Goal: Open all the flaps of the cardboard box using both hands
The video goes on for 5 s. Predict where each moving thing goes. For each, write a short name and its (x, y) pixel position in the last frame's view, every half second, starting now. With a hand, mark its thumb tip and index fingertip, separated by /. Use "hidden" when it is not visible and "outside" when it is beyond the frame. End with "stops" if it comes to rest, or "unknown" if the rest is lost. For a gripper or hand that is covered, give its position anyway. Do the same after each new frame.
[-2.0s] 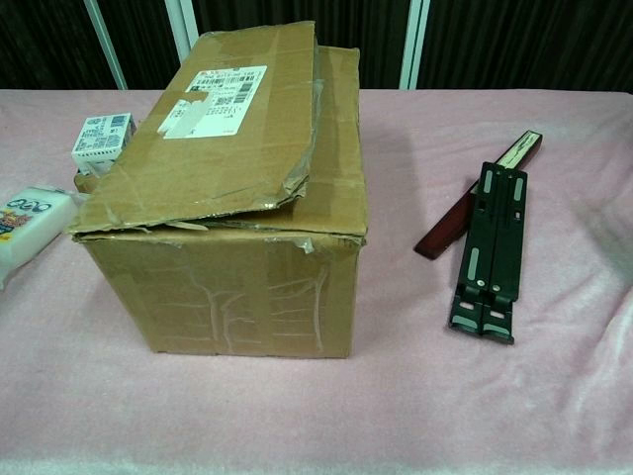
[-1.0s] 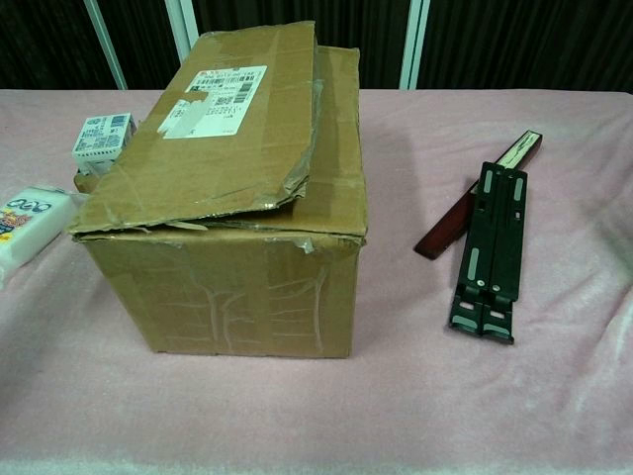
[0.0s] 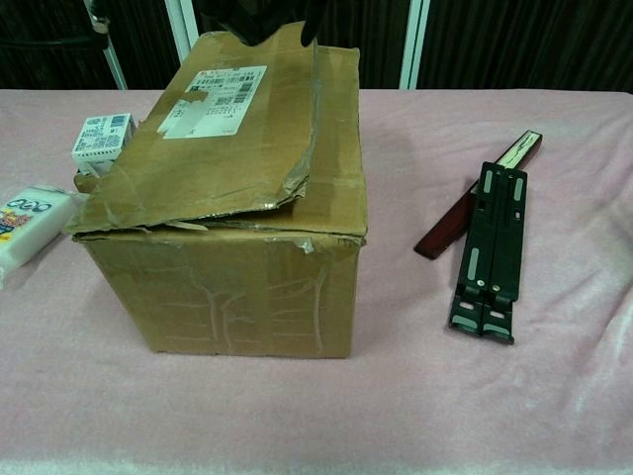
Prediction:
brown cardboard box: (237, 196) (235, 196) (229, 193) (224, 189) (217, 186) (217, 193) (226, 197) stops
left robot hand: (285, 14)/(305, 44) (327, 53)/(324, 84) (322, 51)/(307, 81) outside outside outside outside outside outside outside outside
right robot hand: outside outside outside outside outside outside outside outside (289, 40)/(228, 45) (227, 59)/(178, 72) (188, 92)/(150, 108)

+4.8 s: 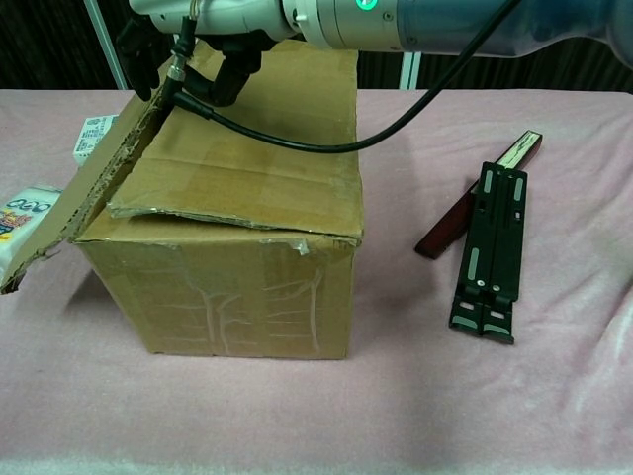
brown cardboard box: (226, 197) (227, 197) (236, 198) (242, 196) (248, 191) (250, 190) (252, 189) (263, 184) (271, 182) (267, 187) (261, 194)
right robot hand: (186, 78)/(146, 97) (191, 112)/(155, 123) (190, 108)/(164, 122) (202, 79)/(173, 92) (248, 48)/(196, 49) outside outside outside outside outside outside

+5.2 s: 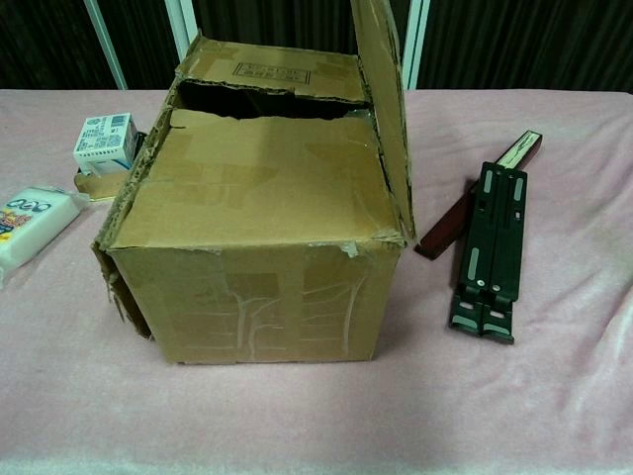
brown cardboard box: (260, 197) (263, 199) (277, 196) (266, 206) (265, 208) (265, 208) (265, 208) (265, 208) (265, 208) (265, 208) (263, 202)
left robot hand: outside outside outside outside outside outside outside (182, 22)/(221, 52) (224, 81)/(252, 114) (251, 89)/(284, 103) (247, 35)/(295, 44)

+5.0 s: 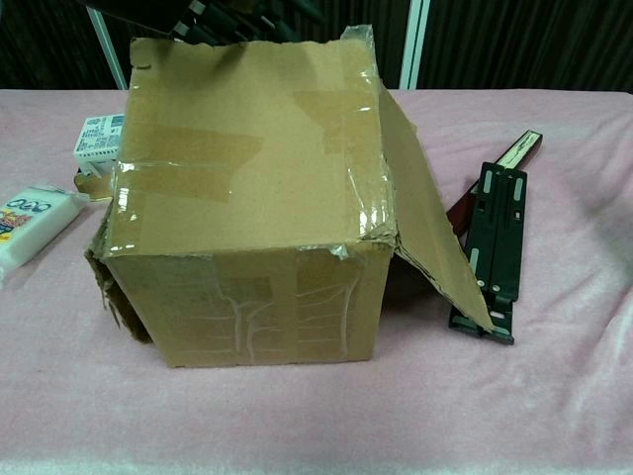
brown cardboard box: (263, 202) (263, 195) (257, 193) (257, 204) (267, 249) stops
left robot hand: (247, 35)/(295, 44) outside outside outside (158, 77)/(235, 47) outside outside outside outside outside outside
right robot hand: outside outside outside outside outside outside outside (441, 61)/(435, 2) (323, 154)/(290, 106) (294, 211)/(263, 171) (286, 188)/(259, 146)

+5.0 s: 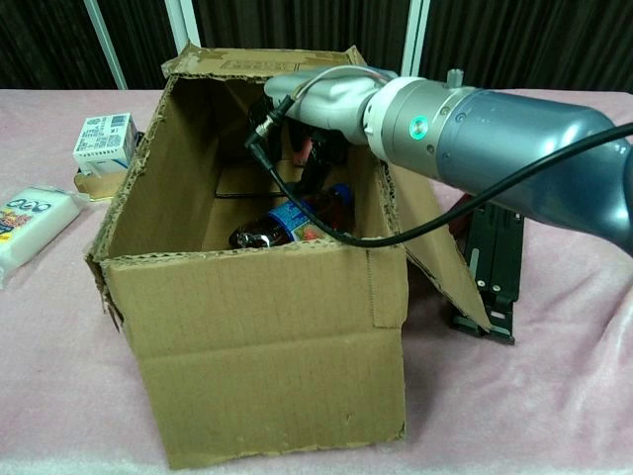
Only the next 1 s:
right robot hand: (286, 188)/(259, 146) (279, 90)/(242, 32) (298, 27)/(272, 0)

